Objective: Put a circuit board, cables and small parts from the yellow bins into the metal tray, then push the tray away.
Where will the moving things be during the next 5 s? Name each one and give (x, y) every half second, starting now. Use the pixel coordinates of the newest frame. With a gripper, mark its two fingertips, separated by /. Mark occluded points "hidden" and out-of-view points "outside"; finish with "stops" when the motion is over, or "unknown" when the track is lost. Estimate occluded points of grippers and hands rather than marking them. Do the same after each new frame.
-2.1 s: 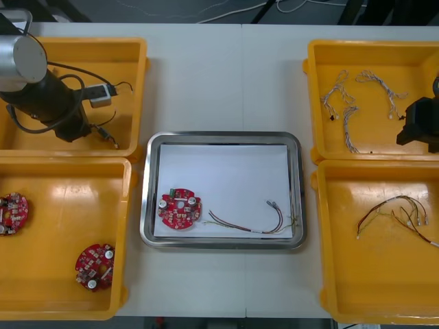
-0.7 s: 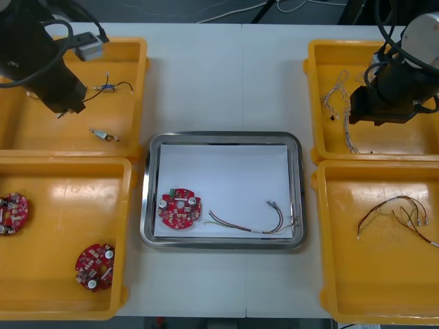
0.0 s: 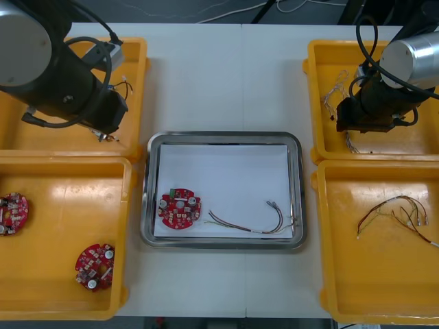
small solenoid with black wire: (114, 119) (141, 134) hidden hidden hidden hidden (171, 163) hidden hidden hidden hidden
white twisted cable bundle: (350, 130) (350, 130) (350, 130) (350, 130) (350, 130) (350, 130) (356, 125) (365, 120) (376, 112) (380, 107) (379, 109)
robot's left gripper: (116, 126)/(109, 123) (144, 150)/(137, 147) (158, 158)/(150, 157) (166, 160)/(158, 159) (169, 161)/(162, 160) (175, 165)/(168, 164) (174, 170)/(167, 169) (177, 171)/(170, 170) (177, 173)/(170, 172) (182, 173)/(166, 171) (187, 173)/(165, 170)
robot's right gripper: (339, 130)/(359, 131) (338, 137)/(358, 138) (338, 137)/(358, 138) (337, 136)/(357, 137) (345, 136)/(347, 136) (345, 135)/(345, 135) (351, 127)/(352, 127) (360, 125)/(361, 125) (371, 115)/(372, 115) (376, 109)/(377, 108) (375, 114)/(375, 114)

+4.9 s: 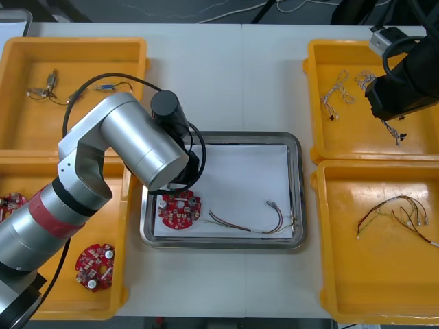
white twisted cable bundle: (379, 109) (377, 109) (349, 114) (309, 130) (276, 152) hidden hidden hidden hidden hidden (257, 167)
robot's left gripper: (187, 174)/(166, 171) (179, 165)/(155, 164) (164, 133)/(140, 135) (134, 124)/(111, 131) (90, 111)/(67, 121) (76, 113)/(56, 128) (89, 106)/(73, 122) (104, 116)/(89, 131) (104, 124)/(90, 139) (108, 129)/(94, 144) (109, 131)/(97, 143)
robot's right gripper: (375, 114)/(376, 114) (370, 115)/(371, 115) (346, 121)/(347, 121) (307, 135)/(308, 135) (274, 158)/(275, 157) (263, 177)/(263, 177) (254, 175)/(255, 173) (254, 185)/(256, 164) (254, 188)/(256, 167) (260, 183)/(264, 163) (278, 170)/(291, 152)

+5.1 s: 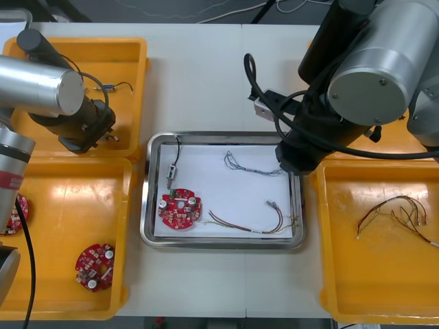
robot's left gripper: (109, 131)/(97, 144) (109, 130)/(99, 141) (105, 133)/(103, 136) (104, 138)/(101, 141) (102, 139)/(102, 139) (102, 138)/(102, 138) (101, 126)/(82, 141) (94, 125)/(71, 134) (96, 130)/(74, 133) (99, 126)/(77, 128) (114, 118)/(93, 120)
robot's right gripper: (284, 168)/(298, 150) (300, 142)/(322, 131) (336, 150)/(363, 148) (360, 156)/(387, 157) (380, 162)/(407, 165) (399, 173)/(427, 177) (410, 180)/(438, 181) (418, 194)/outside (418, 196)/outside stops

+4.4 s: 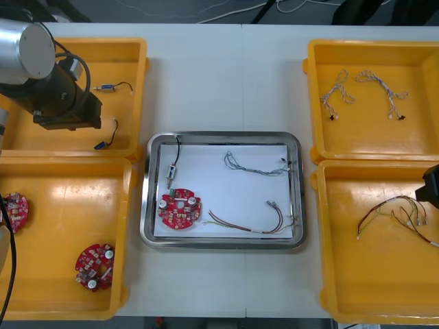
small solenoid with black wire: (104, 142) (104, 142) (104, 142) (104, 142) (105, 142) (106, 142) (106, 142) (103, 137) (97, 130) (96, 125) (96, 120)
robot's left gripper: (99, 126)/(77, 128) (108, 120)/(87, 122) (124, 116)/(104, 119) (126, 123)/(108, 125) (128, 125)/(112, 126) (121, 125)/(121, 125) (121, 124)/(121, 124) (116, 118)/(116, 118) (109, 110)/(109, 110) (110, 104)/(109, 104) (109, 103)/(109, 103)

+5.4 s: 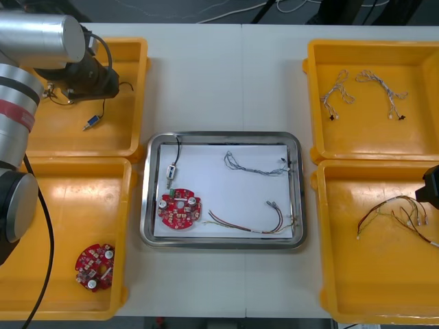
robot's left gripper: (106, 95)/(106, 95) (110, 91)/(96, 93) (106, 103)/(87, 104) (92, 99)/(72, 96) (93, 102)/(77, 90) (97, 118)/(82, 107) (95, 117)/(79, 106) (91, 119)/(75, 108) (95, 118)/(79, 107) (99, 125)/(84, 114) (95, 125)/(91, 121)

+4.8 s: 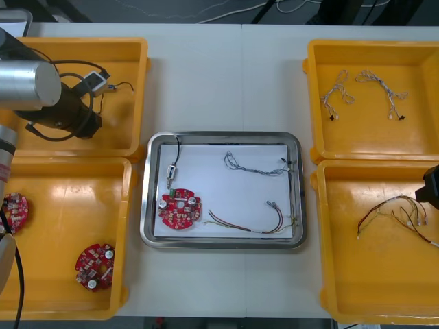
small solenoid with black wire: (93, 114) (93, 112) (93, 111) (95, 109) (105, 105) (122, 105) (138, 110) hidden hidden hidden hidden
robot's left gripper: (96, 126)/(88, 120) (95, 126)/(91, 122) (96, 128)/(91, 124) (94, 118)/(90, 114) (102, 113)/(95, 111) (125, 115)/(118, 114) (150, 126)/(142, 125) (164, 139)/(156, 139) (179, 143)/(171, 143) (184, 156)/(177, 156) (191, 167)/(184, 167)

